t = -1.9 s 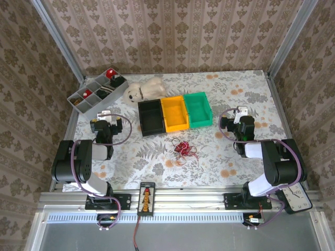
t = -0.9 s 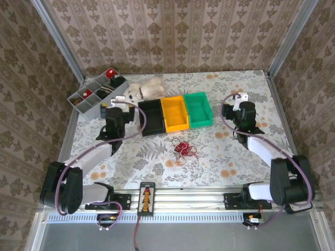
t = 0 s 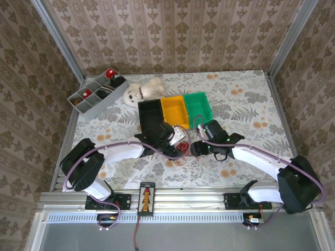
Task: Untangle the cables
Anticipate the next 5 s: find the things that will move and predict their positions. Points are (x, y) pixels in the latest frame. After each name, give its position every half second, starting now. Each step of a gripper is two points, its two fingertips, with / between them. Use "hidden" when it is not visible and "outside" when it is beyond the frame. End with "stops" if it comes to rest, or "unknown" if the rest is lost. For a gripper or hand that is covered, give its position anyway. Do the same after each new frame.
red cable: (185, 152) (187, 150) (188, 149) (202, 144) (224, 137) (224, 117) (210, 88) (199, 102) (198, 108) (199, 105) (198, 96)
red cable: (184, 150) (185, 147) (186, 144) (186, 142) (186, 140) stops
red cable: (183, 148) (184, 145) (185, 143) (184, 141) (183, 139) stops
red cable: (182, 149) (183, 146) (183, 143) (183, 141) (181, 139) (179, 138) stops
black cable: (182, 150) (183, 147) (184, 144) (184, 142) (183, 140) stops
black cable: (179, 147) (179, 146) (180, 144) (179, 143) (177, 141) (175, 140) stops
white cable: (182, 151) (182, 149) (182, 148) (180, 146) (177, 145) (176, 143) stops
robot's left gripper: (170, 138)/(180, 151) (174, 143)/(179, 150) (176, 143)/(179, 147) (173, 141)/(174, 141) (170, 140)/(170, 140) stops
robot's right gripper: (192, 149)/(202, 146) (195, 159)/(202, 157) (199, 156)/(200, 156) (212, 145)/(212, 145) (236, 139)/(236, 139) (244, 126)/(244, 126) (220, 89)/(220, 90) (206, 101)/(206, 101) (208, 107)/(208, 107) (210, 98)/(210, 98) (209, 91)/(209, 91)

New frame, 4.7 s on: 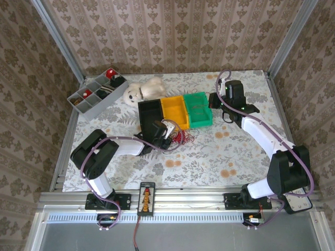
red cable: (199, 102) (197, 92) (198, 86) (202, 83) (209, 78) (207, 96) (201, 106) (197, 106) (195, 109) stops
robot's right gripper: (211, 97)/(211, 97) (208, 86)/(208, 86) (207, 78)/(207, 78) (213, 75)/(213, 75) (223, 70)/(223, 70) (219, 89)/(219, 89) (216, 100)/(216, 100) (211, 102)/(211, 103) (200, 100)/(208, 101) (197, 113)/(206, 113) (187, 131)/(192, 131)

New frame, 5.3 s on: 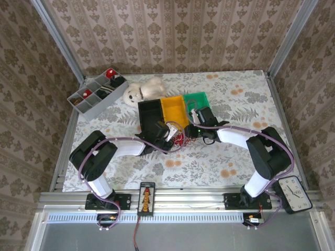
red cable: (185, 139) (185, 139) (187, 138) (198, 137) (213, 134) (217, 126) (215, 111) (199, 106) (197, 111) stops
red cable: (181, 139) (182, 139) (184, 138) (191, 136) (193, 134) stops
black cable: (182, 140) (183, 140) (185, 140) (193, 140) (201, 138) (199, 143) (198, 146) stops
white cable: (175, 143) (175, 144) (175, 144) (174, 143) (168, 142) stops
robot's left gripper: (171, 142)/(171, 142) (171, 142)/(172, 142) (171, 142)/(171, 142) (169, 141)/(169, 141) (162, 139)/(162, 139) stops
robot's right gripper: (186, 131)/(190, 131) (185, 133)/(189, 132) (189, 137)/(190, 136) (209, 134)/(209, 134) (227, 135)/(227, 135) (240, 130)/(240, 130) (223, 105)/(223, 106) (200, 96)/(207, 98) (199, 119)/(206, 121) (201, 122)/(207, 124) (201, 126)/(206, 128)

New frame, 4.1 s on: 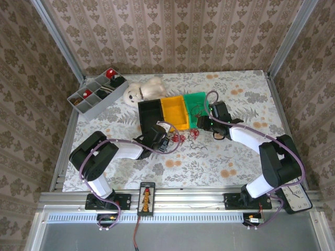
robot's left gripper: (164, 138)/(164, 138) (164, 138)/(164, 138) (164, 138)/(164, 138) (164, 138)/(164, 138) (164, 138)/(164, 138) (164, 138)/(164, 138) (164, 138)/(164, 138) (164, 138)/(164, 138) (164, 138)/(164, 138) (162, 137)/(168, 141) (177, 125)/(184, 133)
robot's right gripper: (200, 122)/(206, 123) (202, 123)/(208, 125) (202, 126)/(205, 127) (204, 124)/(204, 124) (201, 106)/(201, 106) (199, 109)/(200, 109) (198, 105)/(203, 107) (201, 113)/(208, 115) (196, 131)/(201, 131) (200, 133)/(200, 133) (197, 131)/(197, 131)

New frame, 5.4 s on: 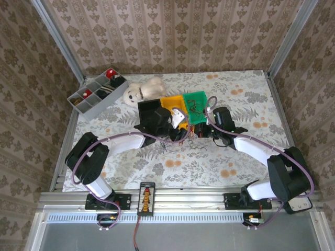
red cable: (194, 131) (196, 126) (199, 122) (201, 117) (200, 110) (199, 106) (198, 109) stops
robot's left gripper: (181, 125)/(188, 131) (187, 126)/(187, 126) (168, 124)/(169, 124) (169, 118)/(180, 122) (127, 117)/(140, 113) (120, 127)/(134, 122) (122, 128)/(135, 123) (127, 128)/(140, 125) (140, 125)/(154, 126) (155, 131)/(164, 135) (161, 137)/(166, 139)
robot's right gripper: (194, 128)/(194, 128) (194, 126)/(194, 126) (212, 127)/(212, 127) (213, 117)/(213, 117) (231, 91)/(231, 91) (215, 93)/(215, 93) (199, 104)/(199, 104) (196, 111)/(197, 111) (196, 103)/(204, 102) (179, 138)/(184, 135) (174, 141)/(178, 139)

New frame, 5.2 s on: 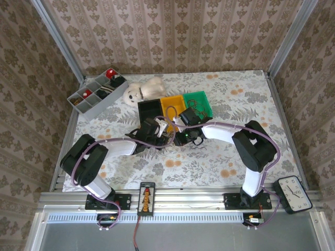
red cable: (178, 140) (190, 133) (194, 120) (195, 114) (193, 118) (192, 118) (192, 118) (192, 118) (192, 117) (195, 113) (199, 111)
robot's left gripper: (163, 138)/(166, 139) (164, 138)/(164, 138) (164, 138)/(164, 138) (163, 128)/(169, 132) (179, 118)/(183, 121) (184, 120)/(187, 123) (186, 122)/(188, 124) (188, 122)/(188, 122) (184, 121)/(184, 121) (179, 118)/(179, 118) (176, 116)/(176, 116)
robot's right gripper: (175, 142)/(178, 140) (184, 134)/(184, 134) (195, 118)/(195, 118) (192, 109)/(192, 109) (189, 113)/(189, 113) (188, 114)/(188, 114) (187, 114)/(187, 114) (187, 114)/(188, 114) (189, 113)/(189, 113) (199, 109)/(199, 109) (209, 106)/(209, 106)

